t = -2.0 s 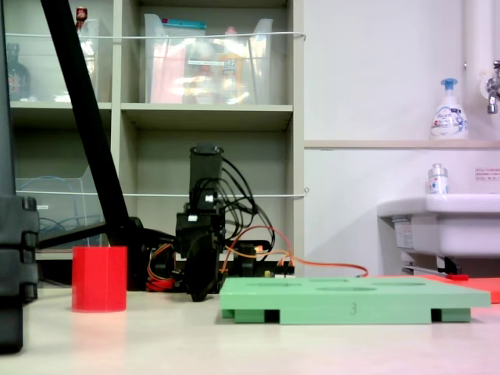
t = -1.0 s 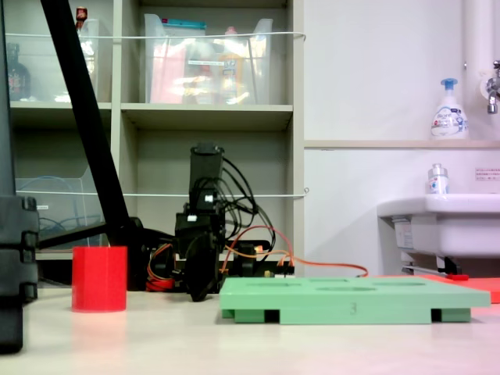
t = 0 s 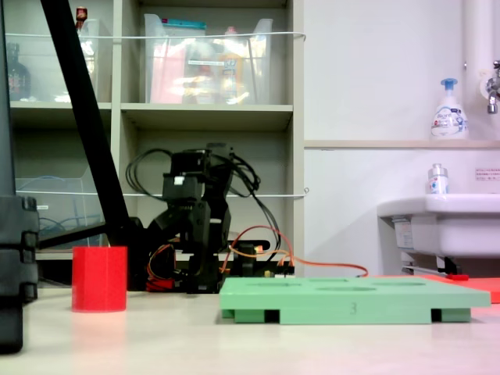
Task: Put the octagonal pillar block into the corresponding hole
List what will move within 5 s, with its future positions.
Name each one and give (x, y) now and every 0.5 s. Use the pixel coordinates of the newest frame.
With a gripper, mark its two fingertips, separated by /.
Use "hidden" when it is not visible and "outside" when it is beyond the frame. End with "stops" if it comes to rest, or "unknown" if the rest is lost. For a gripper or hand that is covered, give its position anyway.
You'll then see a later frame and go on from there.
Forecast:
red octagonal pillar block: (99, 279) (99, 279) (99, 279) (99, 279) (99, 279) (99, 279) (101, 277) (100, 276) (110, 264) (181, 223) (286, 206)
black robot gripper: (137, 252)/(197, 270) (127, 190)/(200, 228) (99, 208)/(176, 245) (72, 226)/(153, 261) (55, 244)/(137, 274) (53, 261)/(132, 281) (58, 264)/(133, 279) (63, 262)/(133, 276) (84, 249)/(146, 262) (156, 211)/(216, 223) (257, 203)/(321, 197)

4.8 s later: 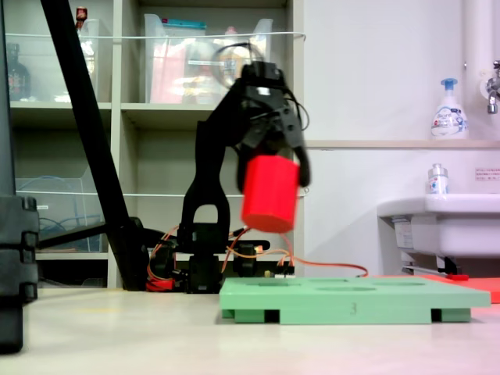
red octagonal pillar block: (270, 194) (310, 223) (322, 238) (335, 253) (347, 267) (346, 275) (346, 280) stops
black robot gripper: (241, 191)/(305, 186) (280, 222)/(345, 214) (292, 238)/(356, 226) (305, 255)/(367, 239) (318, 271)/(378, 251) (303, 271)/(383, 255) (267, 199)/(362, 193) (228, 156)/(294, 155) (193, 173)/(222, 177) (167, 231)/(202, 255) (183, 287)/(197, 296)

